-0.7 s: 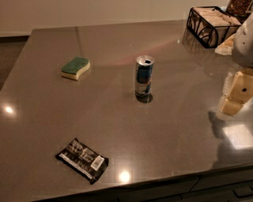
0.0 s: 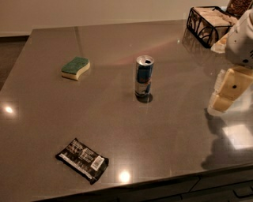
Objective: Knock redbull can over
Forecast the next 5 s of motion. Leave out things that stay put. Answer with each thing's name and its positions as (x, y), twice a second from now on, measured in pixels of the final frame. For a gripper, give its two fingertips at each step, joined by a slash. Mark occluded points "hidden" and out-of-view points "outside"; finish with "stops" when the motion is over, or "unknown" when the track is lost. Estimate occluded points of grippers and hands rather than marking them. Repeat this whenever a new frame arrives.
blue and silver Red Bull can: (144, 77) (144, 77) (144, 77) (144, 77) (144, 77) (144, 77) (142, 77) (141, 76) (144, 75) (148, 80) (148, 90)
robot gripper with beige fingers: (212, 113)/(212, 49) (190, 106)/(197, 50) (168, 99)/(181, 51) (149, 93)/(168, 52) (139, 92)/(159, 53) (133, 90)/(150, 56) (132, 84)/(142, 61) (133, 77)/(138, 65) (136, 78)/(140, 66) (139, 85)/(142, 72) (139, 96)/(141, 82)

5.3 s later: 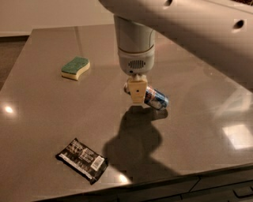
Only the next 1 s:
blue and silver Red Bull can: (147, 95) (143, 99) (143, 100)
robot gripper with beige fingers: (138, 103)/(139, 88) (135, 108)/(135, 93) (132, 112)/(133, 97)

